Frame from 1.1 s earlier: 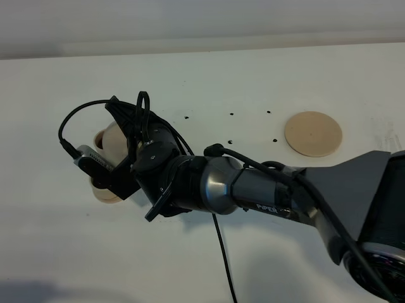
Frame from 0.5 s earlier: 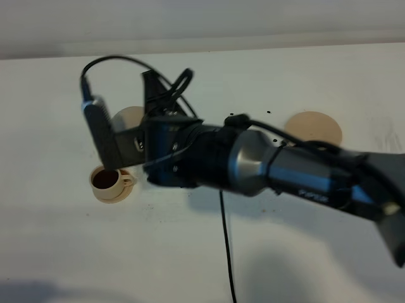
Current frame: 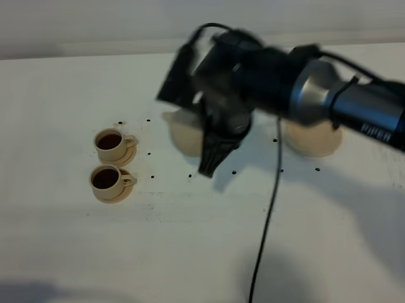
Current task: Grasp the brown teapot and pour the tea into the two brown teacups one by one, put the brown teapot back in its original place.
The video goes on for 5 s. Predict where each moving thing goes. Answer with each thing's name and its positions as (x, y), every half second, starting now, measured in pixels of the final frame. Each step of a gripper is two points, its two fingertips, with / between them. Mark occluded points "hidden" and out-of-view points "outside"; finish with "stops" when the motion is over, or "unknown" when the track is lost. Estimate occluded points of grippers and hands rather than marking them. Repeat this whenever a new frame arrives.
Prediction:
brown teapot: (193, 131) (215, 142) (236, 133) (258, 123) (284, 114) (317, 111) (316, 126) stops
black robot gripper: (214, 149)/(223, 143) (236, 160)/(246, 156) (256, 151)/(266, 146) (276, 141)/(286, 137) (301, 133)/(311, 128) (332, 131)/(341, 127) (330, 146)/(339, 142) (332, 147)/(346, 140) outside outside outside

